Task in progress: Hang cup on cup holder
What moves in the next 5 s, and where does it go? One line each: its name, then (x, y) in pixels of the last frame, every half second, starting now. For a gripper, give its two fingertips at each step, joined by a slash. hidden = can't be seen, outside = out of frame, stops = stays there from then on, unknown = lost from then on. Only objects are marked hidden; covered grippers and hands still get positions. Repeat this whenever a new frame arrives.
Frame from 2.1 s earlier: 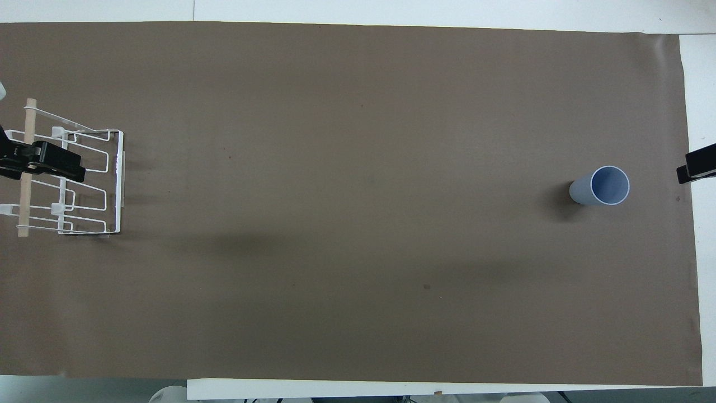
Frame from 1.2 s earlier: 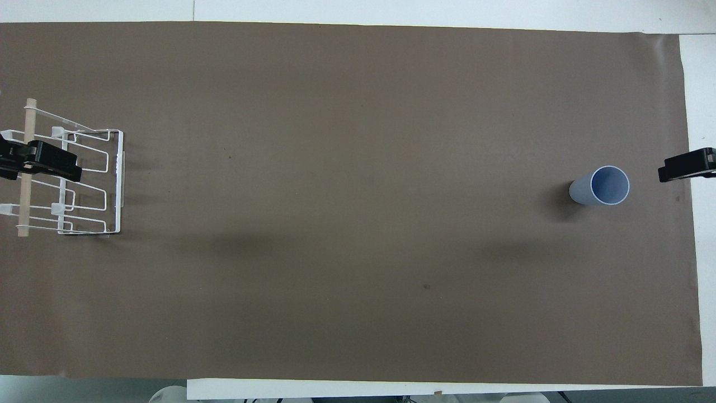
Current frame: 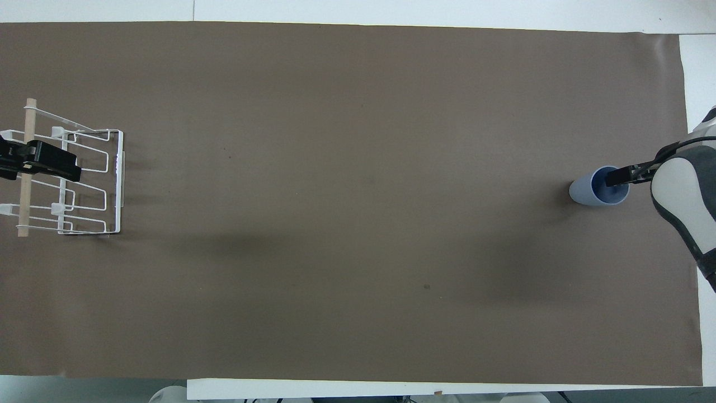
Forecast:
blue plastic cup: (601, 186) (601, 186) (599, 185) (542, 180) (450, 190) (354, 198) (334, 195) (341, 188) (347, 187) (348, 188) (337, 188)
robot's left gripper: (73, 173)/(13, 173) (75, 173)/(16, 172) (71, 176)/(11, 176) (90, 163)/(34, 187) (191, 144)/(168, 203) (302, 167)/(306, 234) (305, 177)/(319, 235) (322, 163)/(337, 212) (332, 165)/(342, 208) (346, 165)/(355, 213) (343, 167)/(351, 214)
robot's right gripper: (657, 173)/(616, 179) (638, 176)/(614, 180) (623, 181)/(621, 181) (558, 178)/(556, 178) (467, 192)/(466, 192) (372, 203)/(371, 203) (356, 201)/(355, 200) (361, 195)/(360, 195) (367, 195)/(366, 194) (365, 197)/(364, 196) (362, 198)/(359, 197)

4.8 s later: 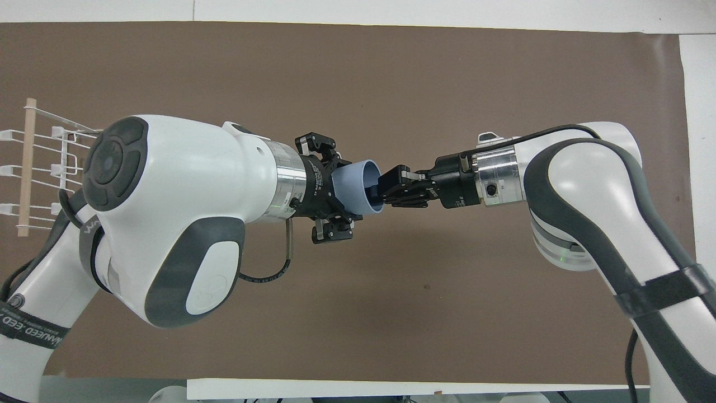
blue plastic cup: (348, 188) (322, 189) (230, 190) hidden hidden (35, 113) (35, 111) hidden hidden (79, 142) (79, 142)
robot's left gripper: (346, 166)/(355, 213) (325, 167)/(331, 213) (240, 175)/(236, 220) (96, 140)/(74, 182) (39, 108)/(18, 148) (41, 101)/(27, 139) (46, 98)/(31, 136) (50, 91)/(34, 136) (54, 96)/(41, 141) (49, 103)/(17, 145) (51, 130)/outside
robot's right gripper: (364, 197)/(363, 196) (382, 178)/(369, 168) (529, 135)/(498, 125) (662, 128)/(603, 130) outside/(673, 161) outside/(663, 171) stops

